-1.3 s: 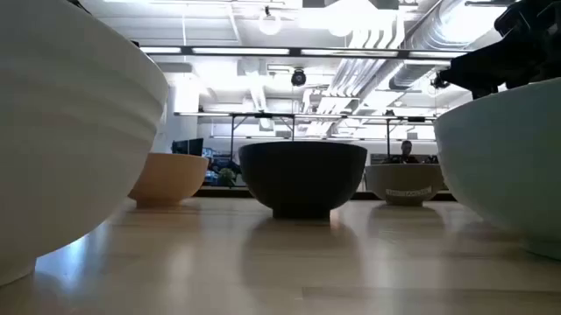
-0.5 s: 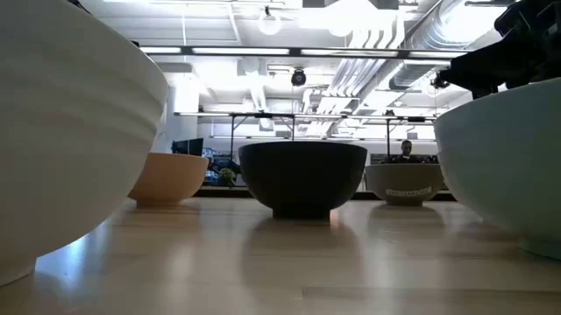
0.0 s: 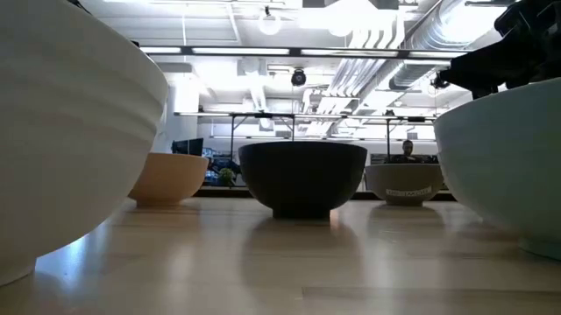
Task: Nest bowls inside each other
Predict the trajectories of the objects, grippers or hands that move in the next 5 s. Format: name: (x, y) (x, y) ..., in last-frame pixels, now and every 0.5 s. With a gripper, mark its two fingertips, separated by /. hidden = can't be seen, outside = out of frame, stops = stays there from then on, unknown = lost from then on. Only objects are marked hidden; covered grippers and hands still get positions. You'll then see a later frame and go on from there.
robot's left gripper: (147, 43)/(139, 33) (147, 43)/(139, 33) (147, 43)/(139, 33) (149, 45)/(141, 34) (149, 46)/(142, 35) (150, 46)/(143, 36) (150, 47)/(143, 36) (152, 50)/(146, 40) (147, 45)/(139, 31) (146, 34)/(137, 17) (145, 27)/(135, 7)
robot's right gripper: (450, 66)/(439, 76) (450, 66)/(439, 77) (450, 66)/(439, 76) (450, 66)/(439, 76) (449, 70)/(438, 74) (449, 69)/(438, 74) (449, 66)/(439, 76) (442, 63)/(435, 73) (442, 59)/(435, 74) (456, 4)/(443, 25) outside/(426, 17)

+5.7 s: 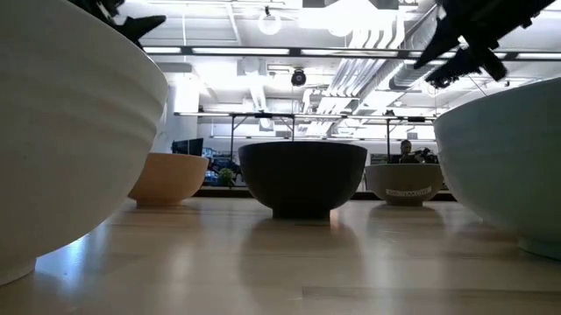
grey bowl with tape label: (405, 183) (405, 183) (405, 183) (405, 183) (405, 183) (405, 183) (405, 183) (405, 183) (404, 182) (387, 163) (369, 144)
robot's left gripper: (166, 4)/outside outside outside outside outside outside (176, 0)/outside stops
robot's right gripper: (414, 72)/(425, 83) (433, 101)/(449, 110) (412, 82)/(424, 86) (415, 121)/(428, 123) (409, 140)/(421, 141) (411, 154)/(419, 153) (413, 156)/(421, 156) (412, 175)/(421, 174) (412, 180)/(413, 179) (409, 179)/(409, 179) (383, 150)/(383, 150)

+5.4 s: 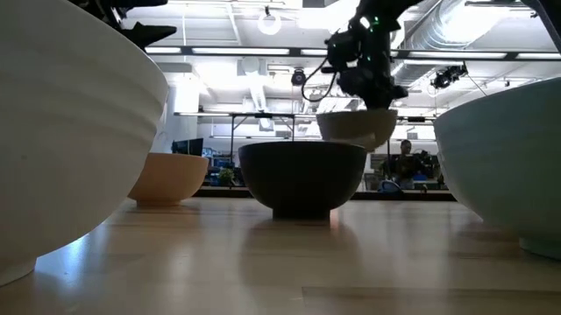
grey bowl with tape label: (357, 130) (332, 98) (316, 91) (306, 100) (296, 108) (304, 125) (300, 139) (301, 160) (302, 164) stops
robot's left gripper: (176, 13)/outside (175, 18)/outside (173, 26)/(166, 1) stops
robot's right gripper: (374, 124)/(374, 124) (356, 103)/(356, 103) (342, 90)/(342, 90) (340, 96)/(340, 96) (331, 118)/(331, 118) (338, 127)/(338, 127) (337, 144)/(337, 144) (334, 144)/(338, 145) (332, 142)/(342, 146) (336, 139)/(345, 142) (339, 133)/(342, 134)

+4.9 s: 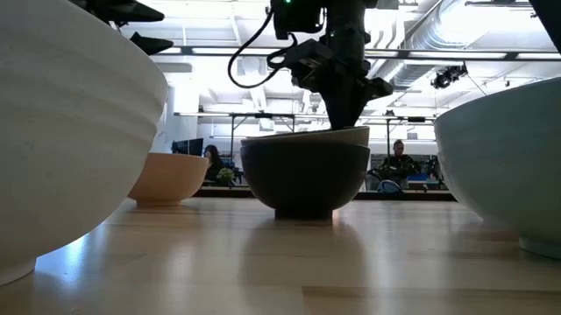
grey bowl with tape label: (306, 164) (301, 163) (297, 163) (294, 163) stops
black bowl: (305, 177) (301, 177) (296, 177) (294, 177) stops
robot's left gripper: (172, 29)/(164, 3) (172, 29)/(164, 4) (172, 29)/(164, 4) (172, 29)/(164, 4) (172, 30)/(164, 4) (172, 30)/(164, 4) (150, 103)/(154, 88) (130, 97)/(140, 88) (133, 119)/(143, 113) (177, 89)/(180, 73) outside
robot's right gripper: (339, 133)/(345, 135) (338, 134)/(338, 134) (335, 139)/(335, 139) (334, 140)/(334, 140) (332, 145)/(332, 145) (320, 131)/(335, 138) (325, 75)/(336, 85) outside outside outside outside

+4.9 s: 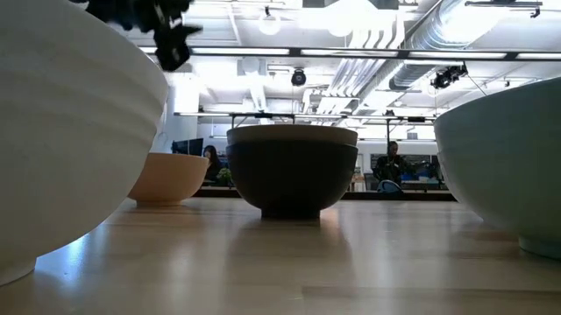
peach bowl: (160, 178) (160, 178) (160, 178) (160, 178) (160, 178) (160, 178) (160, 178) (161, 178) (161, 178) (163, 171) (187, 127)
robot's left gripper: (201, 10)/outside outside (199, 31)/(198, 10) (163, 89)/(169, 75) (128, 110)/(138, 101) (124, 124)/(134, 116) (127, 142)/(137, 137) (132, 154)/(142, 149) (137, 157)/(141, 155) (140, 155)/(140, 155) (162, 124)/(163, 123)

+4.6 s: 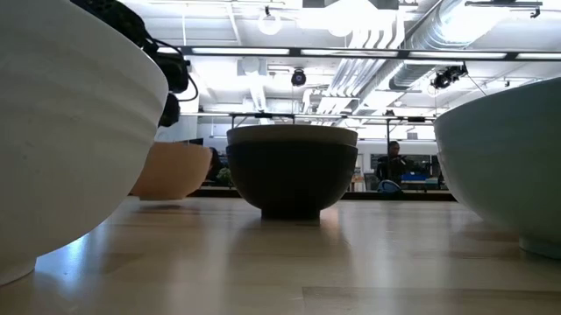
peach bowl: (164, 169) (195, 112) (213, 60) (238, 60) (278, 67) (296, 93) (295, 126) (294, 140) stops
robot's left gripper: (142, 154)/(142, 154) (175, 105)/(175, 105) (195, 66)/(195, 66) (222, 71)/(222, 71) (271, 70)/(271, 70) (272, 101)/(272, 101) (271, 110)/(271, 110) (270, 126)/(271, 125) (268, 127)/(276, 121) (268, 90)/(276, 79) (251, 2)/outside

